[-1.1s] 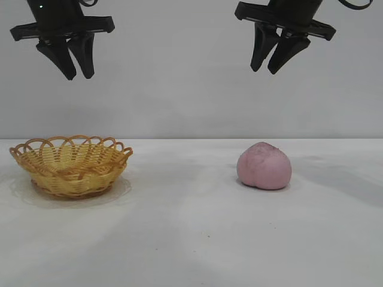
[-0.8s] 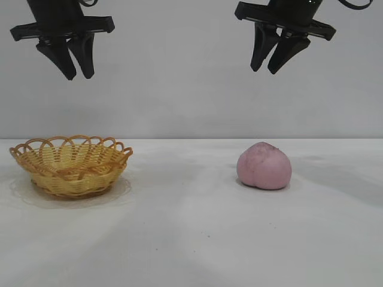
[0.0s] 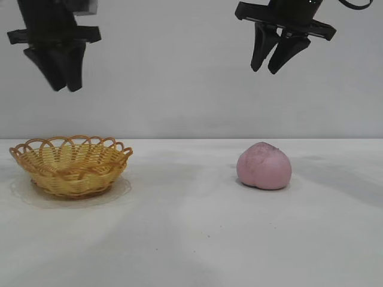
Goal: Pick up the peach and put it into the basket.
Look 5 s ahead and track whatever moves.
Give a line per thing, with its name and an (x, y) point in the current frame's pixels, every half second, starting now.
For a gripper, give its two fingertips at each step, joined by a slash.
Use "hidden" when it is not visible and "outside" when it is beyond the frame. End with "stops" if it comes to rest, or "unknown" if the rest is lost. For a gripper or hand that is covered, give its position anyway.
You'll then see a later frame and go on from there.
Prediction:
yellow wicker basket: (71, 167) (71, 167) (71, 167) (104, 164) (140, 167) (151, 181) stops
left gripper: (57, 90)/(75, 91) (34, 128)/(51, 129) (37, 146)/(54, 148) (54, 154)/(67, 155) (70, 168)/(82, 160) (68, 179)/(84, 167) (32, 149)/(63, 138) (12, 132)/(52, 121) outside outside outside
right gripper: (254, 71)/(273, 74) (255, 72)/(273, 75) (255, 72)/(274, 75) (256, 73)/(274, 75) (257, 75)/(275, 78) (257, 76)/(275, 78) (257, 76)/(275, 78) (257, 76)/(275, 78) (257, 76)/(275, 79) (257, 85)/(276, 87) (262, 101)/(282, 104)

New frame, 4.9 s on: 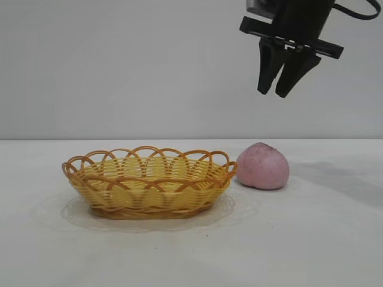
pink peach: (264, 166) (264, 165) (250, 142) (176, 107) (153, 167) (151, 171) stops
right gripper: (263, 94)/(282, 97) (261, 121)/(281, 126) (247, 126)/(259, 122) (175, 88)/(189, 84) (150, 136)/(169, 135) (202, 101)/(237, 107) (337, 125)/(373, 130) outside outside outside outside

